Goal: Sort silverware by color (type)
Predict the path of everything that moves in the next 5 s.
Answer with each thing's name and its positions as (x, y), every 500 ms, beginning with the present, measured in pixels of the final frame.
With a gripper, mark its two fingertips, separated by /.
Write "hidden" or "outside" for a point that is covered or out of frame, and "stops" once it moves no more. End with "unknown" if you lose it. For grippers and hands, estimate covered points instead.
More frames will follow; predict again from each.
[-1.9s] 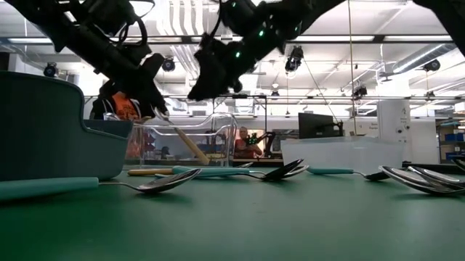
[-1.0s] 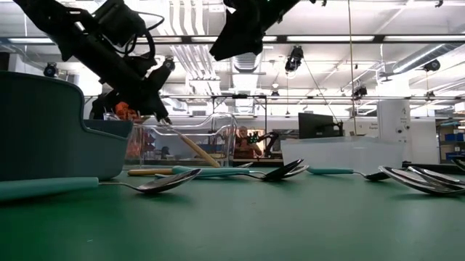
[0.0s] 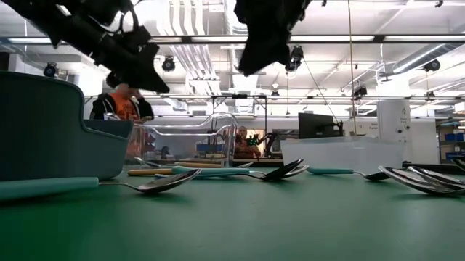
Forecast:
robot's left gripper: (167, 90)/(168, 90) (169, 53)/(169, 53) (171, 48)/(172, 48) (171, 43)/(172, 43) (171, 43)/(172, 44) (171, 43)/(172, 44) (171, 44)/(172, 44) (171, 44)/(172, 44) (171, 43)/(172, 43) (171, 42)/(172, 42) (176, 36)/(177, 36)
robot's right gripper: (243, 71)/(247, 77) (273, 76)/(278, 83) (336, 77)/(340, 82) (432, 106)/(436, 108) outside outside outside outside outside outside (443, 107)/(444, 108)

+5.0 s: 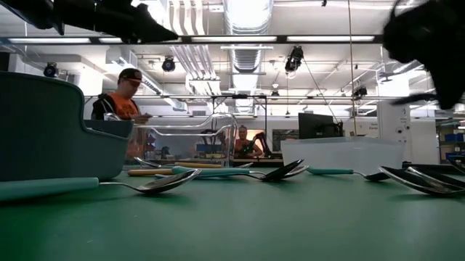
blue-handled spoon: (437, 99) (327, 41) (292, 28) (266, 20) (255, 21) (246, 23) (240, 25) (232, 24) (230, 40) (239, 63) (245, 67)
robot's left gripper: (176, 36)/(177, 36) outside outside outside outside outside outside outside outside (245, 11)/(245, 11) (246, 12)/(244, 7)
robot's right gripper: (443, 107)/(444, 108) (302, 34)/(302, 35) outside outside outside outside outside outside (226, 7)/(227, 27) (232, 31)/(234, 38) (234, 38)/(235, 38)

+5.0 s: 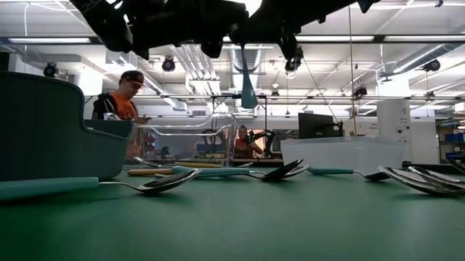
blue-handled spoon: (245, 67) (251, 67) (267, 78) (300, 96) (325, 117) (325, 126) (323, 133) (323, 136) (324, 141) (325, 143) hidden
robot's left gripper: (246, 12)/(244, 7) outside outside outside outside stops
robot's right gripper: (234, 38)/(235, 38) (242, 49)/(242, 49) (263, 64)/(263, 64) (301, 84)/(301, 84) (328, 105)/(328, 105) (330, 113)/(331, 113) (328, 125)/(328, 125) (327, 130)/(328, 131) (329, 131)/(331, 131) stops

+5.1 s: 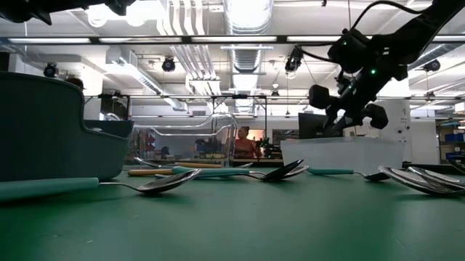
robot's left gripper: outside outside (184, 15)/(180, 3) (202, 32)/(201, 20) (215, 56)/(216, 45) (220, 64)/(220, 56) (210, 55)/(208, 44) (194, 60)/(191, 50) (190, 53)/(186, 45) (197, 63)/(194, 60) (198, 62)/(195, 61)
robot's right gripper: (324, 127)/(331, 130) (307, 99)/(312, 102) (293, 76)/(297, 80) (303, 78)/(306, 82) (308, 76)/(310, 80) (331, 75)/(333, 79) (345, 70)/(347, 76) (377, 73)/(380, 79) (412, 85)/(414, 89) (406, 86)/(410, 91) (449, 123)/(452, 127)

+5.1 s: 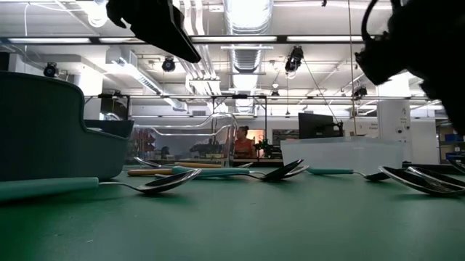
wooden-handled spoon: (450, 181) (450, 181) (450, 181) (450, 180) (448, 176) (445, 166) (412, 137) (336, 81) (259, 24) (230, 24) (213, 37)
robot's left gripper: (199, 61)/(196, 61) (199, 56)/(198, 61) (199, 56)/(199, 61) (199, 56)/(199, 61) (199, 56)/(199, 61) (199, 56)/(199, 61) (202, 51)/(196, 54) (196, 4)/(190, 2) outside outside outside
robot's right gripper: outside outside outside outside outside outside outside (335, 55)/(336, 58) (241, 3)/(242, 5) outside (196, 9)/(198, 10)

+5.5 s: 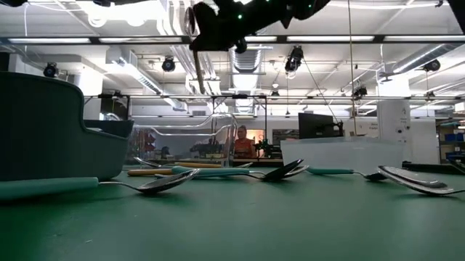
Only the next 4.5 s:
wooden-handled spoon: (195, 51) (185, 67) (183, 81) (176, 103) (176, 119) (181, 126) (184, 129) stops
robot's left gripper: outside outside outside outside outside outside (152, 16)/(157, 17) (157, 72)/(160, 68) (162, 89)/(168, 86) (165, 96)/(170, 94)
robot's right gripper: (191, 49)/(193, 49) (180, 63)/(181, 64) (182, 78)/(183, 78) (168, 98)/(169, 98) (170, 114)/(171, 114) (177, 124)/(178, 124) stops

